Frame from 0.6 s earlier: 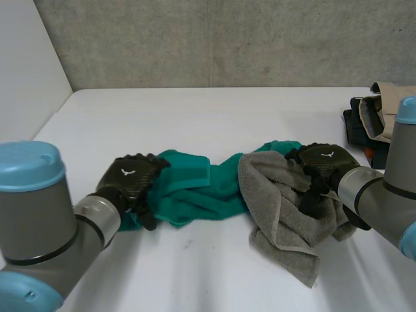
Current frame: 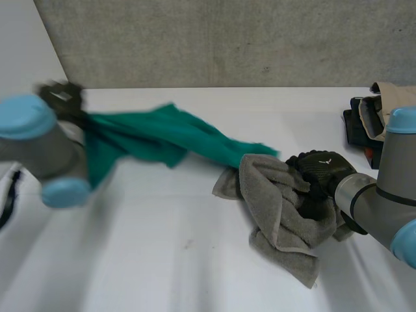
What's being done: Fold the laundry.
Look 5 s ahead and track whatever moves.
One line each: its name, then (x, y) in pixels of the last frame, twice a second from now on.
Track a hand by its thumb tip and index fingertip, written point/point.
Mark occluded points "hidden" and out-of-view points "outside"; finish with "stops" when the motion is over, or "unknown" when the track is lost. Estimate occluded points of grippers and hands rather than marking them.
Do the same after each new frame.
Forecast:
green towel: (160, 138) (118, 145) (76, 152) (60, 155) stops
grey towel: (287, 209) (287, 210) (288, 210) (289, 209) (282, 190) (244, 134) (238, 179) (241, 178) (227, 157) (227, 63) (224, 74)
left black-gloved robot hand: (86, 123)/(85, 113) (145, 173)/(151, 141) (203, 223)/(217, 168) (249, 239)/(259, 193) (256, 189)/(261, 178) (187, 119)/(194, 93) (159, 201)/(169, 151) (171, 191)/(179, 165) (118, 141)/(126, 122) outside outside
right black-gloved robot hand: (304, 212)/(288, 163) (314, 209)/(294, 157) (325, 205)/(301, 151) (328, 198)/(310, 158) (315, 167)/(310, 149) (307, 124)/(297, 109) (297, 193)/(287, 177) (300, 191)/(291, 175) (326, 149)/(315, 136) outside outside

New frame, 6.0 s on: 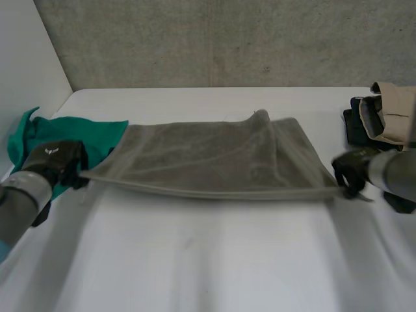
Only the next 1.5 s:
grey towel: (216, 159) (235, 193) (221, 26) (222, 164)
left black-gloved robot hand: (83, 183)/(84, 172) (97, 178)/(103, 166) (66, 32)/(64, 21) (103, 207)/(109, 193)
right black-gloved robot hand: (348, 195)/(342, 185) (350, 172)/(339, 161) (378, 22)/(376, 8) (364, 191)/(350, 179)

